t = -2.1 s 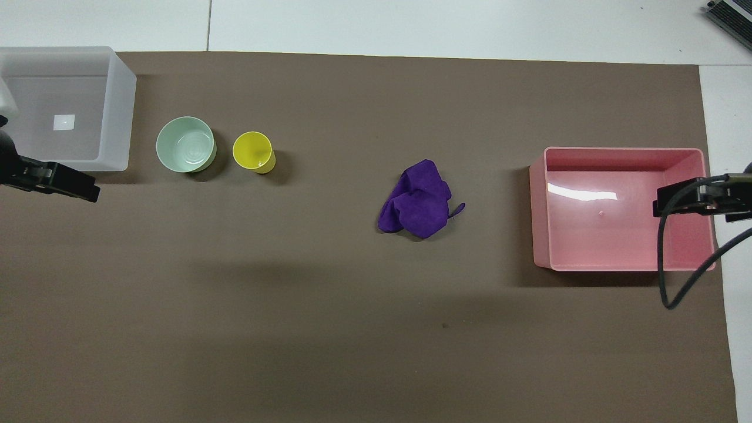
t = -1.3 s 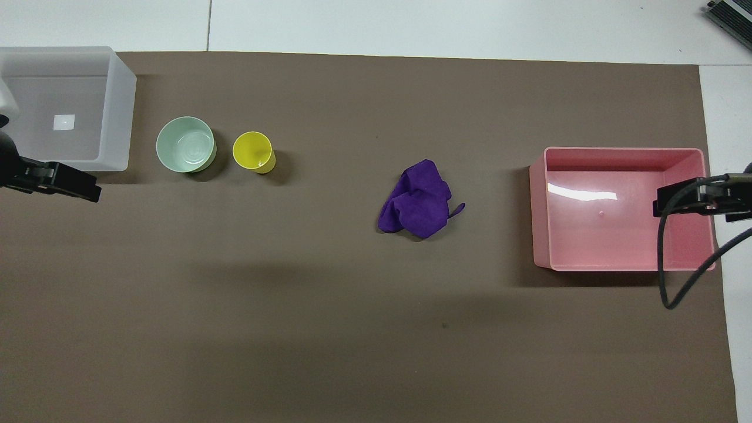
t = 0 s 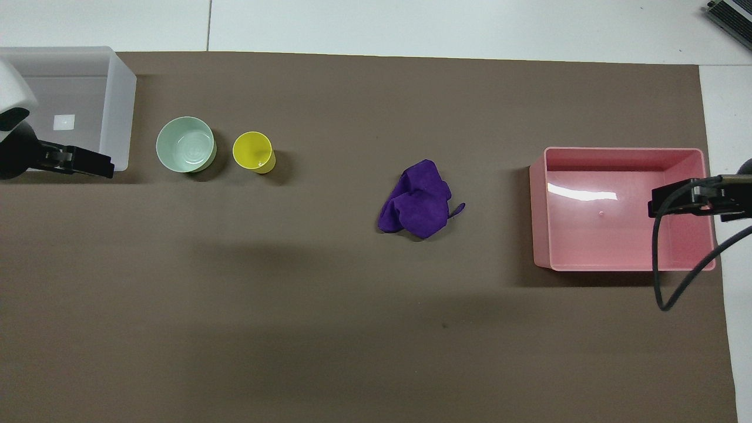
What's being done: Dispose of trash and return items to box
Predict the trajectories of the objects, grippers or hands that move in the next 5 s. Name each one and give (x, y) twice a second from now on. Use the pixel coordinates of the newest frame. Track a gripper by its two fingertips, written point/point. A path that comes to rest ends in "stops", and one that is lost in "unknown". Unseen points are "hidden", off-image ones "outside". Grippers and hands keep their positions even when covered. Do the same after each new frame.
pale green bowl: (186, 145) (186, 145) (186, 145) (186, 145) (187, 145) (179, 136) (159, 115) (119, 98) (53, 83) (66, 107) (65, 111)
purple cloth: (418, 201) (418, 201) (418, 201) (418, 201) (420, 203) (429, 204) (446, 201) (517, 193) (645, 180) (614, 193) (600, 201)
robot's left gripper: (106, 169)/(47, 162) (139, 150)/(86, 143) (167, 136)/(120, 131) (179, 138)/(136, 136) (186, 140)/(149, 139) (167, 135)/(166, 135) (109, 103)/(108, 103) (35, 84)/(34, 84) (27, 90)/(26, 90) (40, 103)/(29, 106) (53, 81)/(3, 85)
robot's right gripper: (723, 213)/(654, 209) (665, 191)/(602, 187) (502, 184)/(454, 182) (456, 189)/(414, 189) (438, 201)/(404, 204) (431, 209)/(425, 210) (464, 199)/(458, 199) (579, 176)/(572, 175) (658, 185)/(652, 184) (622, 196)/(617, 196) (627, 201)/(606, 198)

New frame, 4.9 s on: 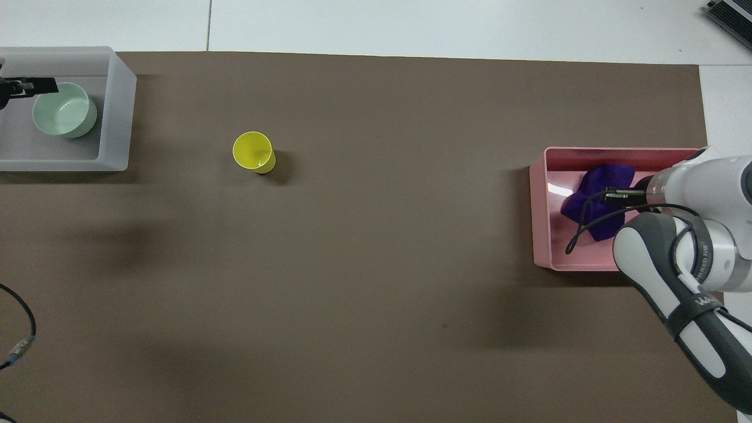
yellow cup: (254, 153) (254, 153) (254, 153) (254, 153) (254, 153) (254, 153) (229, 135) (148, 98) (53, 65) (38, 79) (51, 89)
robot's left gripper: (50, 84)/(1, 89) (106, 80)/(53, 77) (183, 116)/(134, 106) (237, 142)/(192, 135) (254, 147)/(212, 143) (253, 155)/(235, 154) (226, 137)/(224, 137) (117, 91)/(115, 91) (34, 70)/(32, 71) (18, 86)/(17, 86) (35, 94)/(34, 95)
robot's right gripper: (626, 201)/(607, 199) (648, 185)/(600, 182) (702, 189)/(642, 186) outside/(694, 198) (721, 210)/(654, 203) stops

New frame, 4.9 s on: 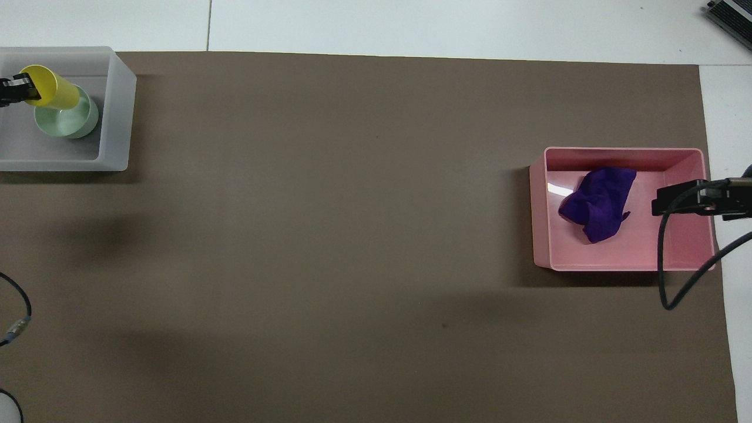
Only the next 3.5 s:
robot's left gripper: (34, 93)/(33, 93) (44, 95)/(30, 100) (66, 80)/(22, 88) (138, 108)/(87, 104) (126, 158)/(67, 148) (104, 180)/(42, 168) (93, 192)/(29, 180) (85, 196)/(20, 185)

